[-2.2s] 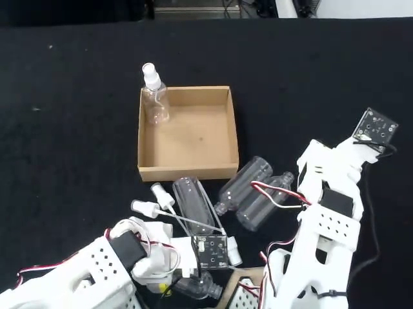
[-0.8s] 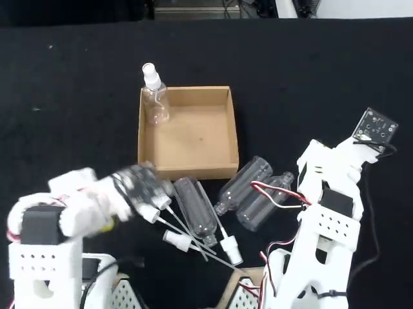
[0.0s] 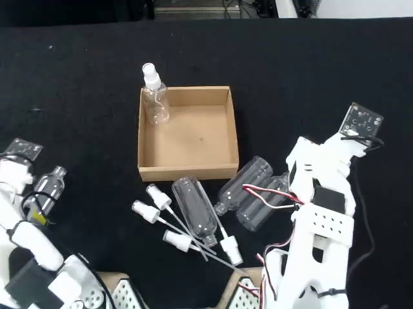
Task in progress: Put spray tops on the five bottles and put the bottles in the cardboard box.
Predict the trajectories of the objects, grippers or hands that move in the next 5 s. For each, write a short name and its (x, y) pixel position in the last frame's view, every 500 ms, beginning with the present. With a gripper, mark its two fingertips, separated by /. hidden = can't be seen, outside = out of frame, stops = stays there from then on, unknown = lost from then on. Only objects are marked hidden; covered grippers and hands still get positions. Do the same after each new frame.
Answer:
clear plastic bottle: (45, 193) (43, 194) (43, 196) (43, 196) (40, 195) hidden hidden (11, 201) (8, 200) hidden hidden
left gripper: (50, 213)/(29, 198) (55, 213)/(25, 193) (61, 203)/(27, 187) (66, 207)/(31, 187) (63, 198)/(29, 182) (47, 203)/(12, 185) (39, 205)/(4, 188) (29, 216)/(0, 196) (22, 210)/(0, 196) (22, 202)/(0, 190) (23, 195)/(0, 183)
right gripper: (307, 161)/(320, 165) (307, 161)/(320, 165) (307, 161)/(320, 165) (307, 161)/(320, 165) (307, 161)/(320, 165) (307, 161)/(320, 165) (307, 161)/(320, 165) (307, 161)/(320, 165) (307, 162)/(320, 166) (236, 190)/(248, 183) (164, 218)/(176, 201)

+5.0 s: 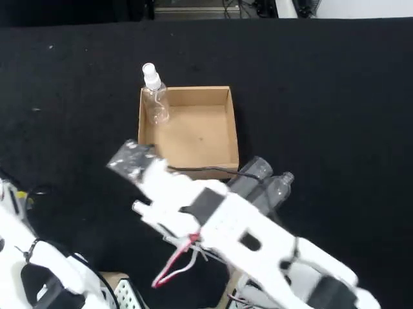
clear plastic bottle: hidden hidden hidden hidden hidden hidden hidden hidden hidden (43, 173) (107, 161)
white spray top with tube: (190, 247) (188, 250) (185, 254) (185, 258) (183, 265) (180, 270) (179, 271) (181, 273) (180, 265) (195, 185) (233, 101)
white spray top with tube: (170, 209) (174, 210) (178, 212) (180, 211) (180, 211) (180, 211) (180, 211) (180, 211) (180, 211) (180, 214) (181, 216)
left gripper: (23, 195)/(0, 183) (15, 198)/(0, 188) (7, 201)/(0, 192) (5, 201)/(0, 193) (5, 201)/(0, 193) (5, 201)/(0, 193) (5, 202)/(0, 192) (1, 197)/(0, 188) (2, 185)/(0, 177) (34, 159)/(14, 147) (126, 149)/(95, 132)
right gripper: (164, 218)/(176, 201) (159, 221)/(170, 203) (155, 225)/(165, 206) (155, 221)/(166, 203) (167, 253)/(176, 234) (170, 266)/(177, 248) (169, 270)/(175, 254) (174, 276)/(178, 261) (172, 268)/(177, 255) (185, 190)/(201, 177) (219, 97)/(249, 89)

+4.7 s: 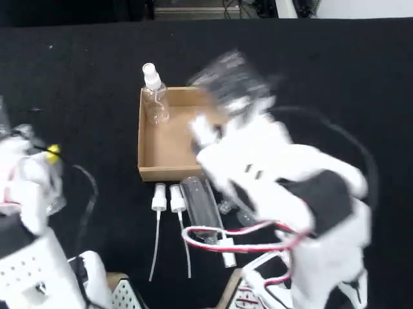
clear plastic bottle: (43, 173) (150, 153) (179, 161) (180, 161) (178, 157) (176, 154) (176, 153) (175, 153) (175, 153) (168, 151) (65, 148)
white spray top with tube: (205, 136) (251, 77) (256, 65) (240, 67) (221, 70) (204, 73) (195, 73) (184, 98) (180, 131) (173, 129) hidden
left gripper: (56, 147)/(23, 131) (173, 151)/(142, 132) (204, 161)/(173, 142) (205, 159)/(174, 141) (202, 152)/(170, 137) (199, 147)/(168, 134) (199, 147)/(167, 133) (199, 147)/(167, 133) (199, 147)/(167, 133) (193, 143)/(160, 130) (74, 128)/(59, 127)
right gripper: (195, 143)/(218, 129) (235, 66)/(269, 63) (237, 52)/(274, 50) (222, 54)/(259, 51) (204, 58)/(240, 53) (187, 61)/(223, 55) (179, 61)/(212, 56) (169, 86)/(198, 77) (176, 110)/(208, 91) (245, 116)/(258, 112) (243, 134)/(251, 133)

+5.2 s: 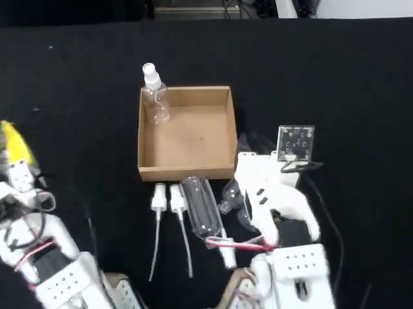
left gripper: (3, 122)/(0, 129) (0, 120)/(0, 129) (0, 142)/(0, 145) (0, 154)/(0, 158) outside outside (0, 158)/(0, 161) outside outside outside outside

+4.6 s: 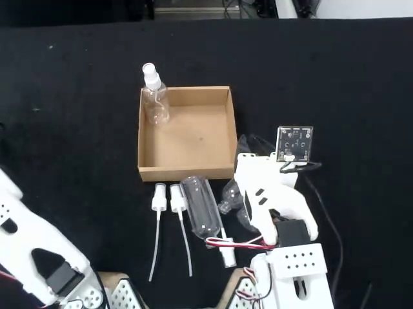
white spray top with tube: hidden hidden hidden hidden hidden hidden (8, 113) (6, 115) (7, 123) (33, 137) (66, 160)
left gripper: outside outside outside outside outside outside (6, 127)/(0, 119) (3, 130)/(0, 122) (6, 135)/(0, 127) (34, 143)/(25, 135) (67, 167)/(57, 159)

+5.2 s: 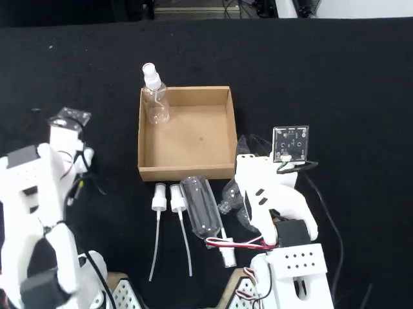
clear plastic bottle: hidden hidden (2, 196) (2, 196) (2, 193) (4, 194) (14, 196) (21, 197) (23, 199) stops
white spray top with tube: (80, 171) (84, 179) (86, 182) stops
left gripper: (83, 180)/(71, 173) (55, 197)/(33, 185) (22, 212)/(5, 200) outside (4, 210)/(0, 203) (7, 211)/(0, 200) (22, 213)/(1, 194) (37, 210)/(6, 189) (49, 204)/(14, 185) (48, 207)/(14, 187) (40, 211)/(9, 191)

